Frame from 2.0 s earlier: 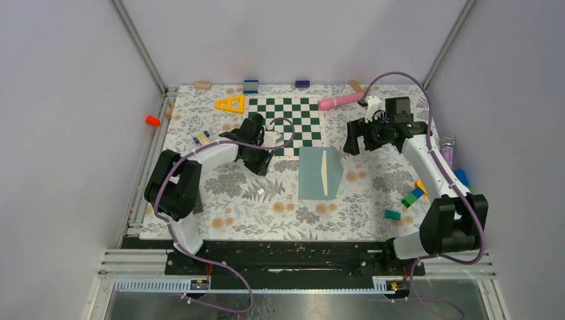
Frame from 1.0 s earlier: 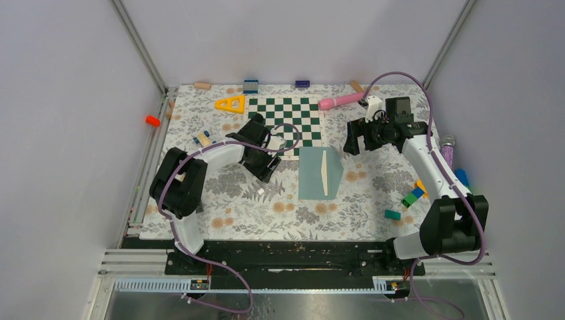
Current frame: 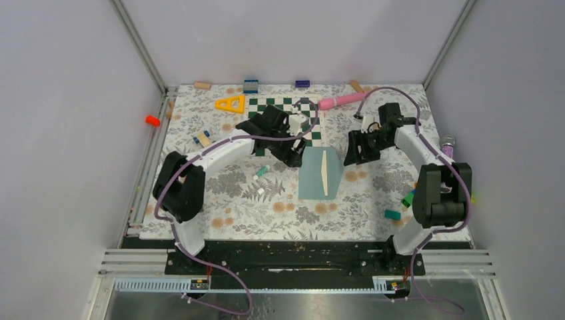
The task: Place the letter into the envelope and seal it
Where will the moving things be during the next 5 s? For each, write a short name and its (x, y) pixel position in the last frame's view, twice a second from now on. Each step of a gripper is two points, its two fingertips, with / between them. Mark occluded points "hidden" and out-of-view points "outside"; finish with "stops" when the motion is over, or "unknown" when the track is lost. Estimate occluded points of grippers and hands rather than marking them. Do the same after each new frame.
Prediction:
robot's left gripper: (287, 154)/(300, 164) (296, 170)/(302, 172) (299, 170)/(304, 171) (300, 170)/(305, 171) (301, 171)/(306, 172) (301, 170)/(305, 171) (301, 170)/(306, 171) (301, 171)/(306, 171) (308, 173)/(312, 174) (316, 171)/(317, 171) (320, 170)/(320, 169)
robot's right gripper: (345, 164)/(356, 163) (349, 165)/(352, 166) (348, 163)/(348, 163) (345, 165)/(345, 165) (350, 166)/(350, 166) (338, 166)/(338, 166) (326, 172)/(326, 172) (321, 176)/(321, 176) stops

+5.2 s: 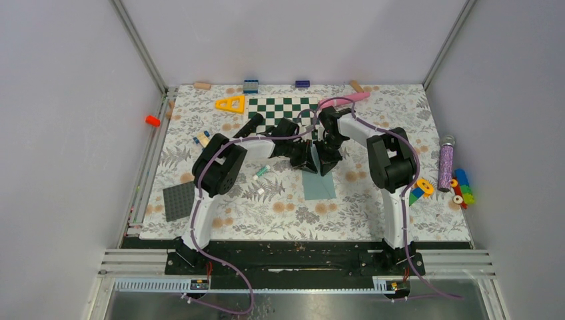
robot's right gripper: (322, 175)/(322, 175) (322, 175)/(322, 175) (320, 175)/(320, 175) (322, 163)/(332, 162) (327, 152)/(327, 152) (320, 152)/(320, 152) (322, 163)/(322, 163) (319, 167)/(319, 167) (319, 167)/(319, 167) (320, 164)/(320, 164) (322, 161)/(322, 161)

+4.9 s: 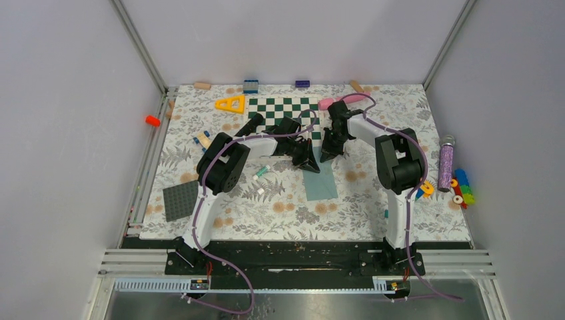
robot's right gripper: (322, 161)/(322, 161) (319, 167)/(319, 167) (320, 166)/(320, 166) (323, 171)/(323, 171) (324, 175)/(324, 175) (323, 180)/(323, 180) (323, 180)/(323, 180) (320, 177)/(320, 177) (320, 177)/(320, 177) (324, 181)/(324, 181) (323, 173)/(323, 173)

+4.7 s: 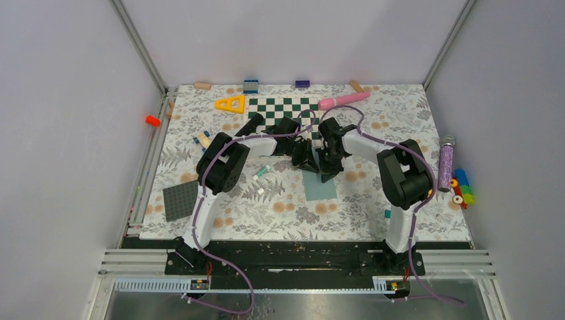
robot's left gripper: (319, 171)/(319, 171) (319, 171)/(319, 171) (319, 171)/(319, 171) (319, 171)/(319, 171) (313, 163)/(315, 162) (282, 123)/(297, 126) (242, 153)/(260, 163) (248, 150)/(262, 161) (261, 157)/(271, 167) (256, 164)/(265, 173) (254, 170)/(261, 178)
robot's right gripper: (324, 181)/(324, 181) (322, 168)/(322, 168) (321, 163)/(321, 163) (322, 155)/(322, 155) (330, 139)/(330, 139) (347, 132)/(352, 132) (333, 154)/(349, 140) (317, 149)/(328, 132) (324, 146)/(337, 124) (329, 154)/(343, 131) (329, 156)/(343, 133)

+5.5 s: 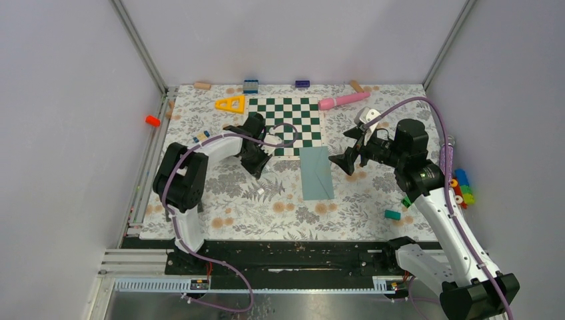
green and white glue stick: (261, 172) hidden hidden hidden hidden hidden (292, 168) (292, 165) stops
robot's left gripper: (257, 176)/(258, 177) (268, 153)/(269, 155) (285, 168)/(286, 172) (287, 170)/(288, 174) (288, 172)/(289, 176) (289, 174)/(290, 178) (287, 169)/(291, 182) (286, 153)/(292, 171) (291, 163)/(294, 173) (291, 163)/(293, 171) (291, 165)/(292, 168)
robot's right gripper: (329, 156)/(343, 134) (323, 147)/(335, 138) (312, 147)/(318, 150) (301, 159)/(307, 162) (297, 167)/(301, 169) (295, 171)/(298, 173) (295, 172)/(297, 172) (294, 165)/(294, 165) (298, 159)/(298, 160) stops

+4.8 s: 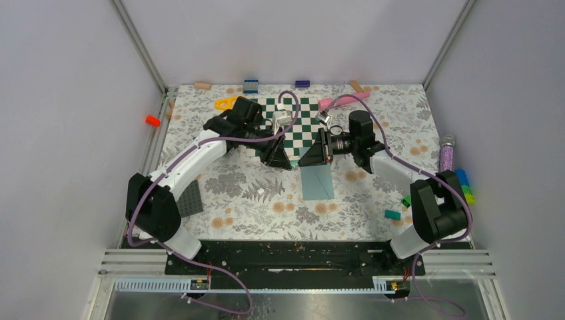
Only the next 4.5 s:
robot's right gripper: (298, 163)/(299, 164) (298, 161)/(300, 164) (304, 157)/(307, 160) (303, 157)/(305, 160) (303, 157)/(304, 160) (303, 156)/(304, 159) (302, 159)/(303, 161) (303, 159)/(303, 160) (304, 153)/(302, 153) (322, 136)/(318, 146)

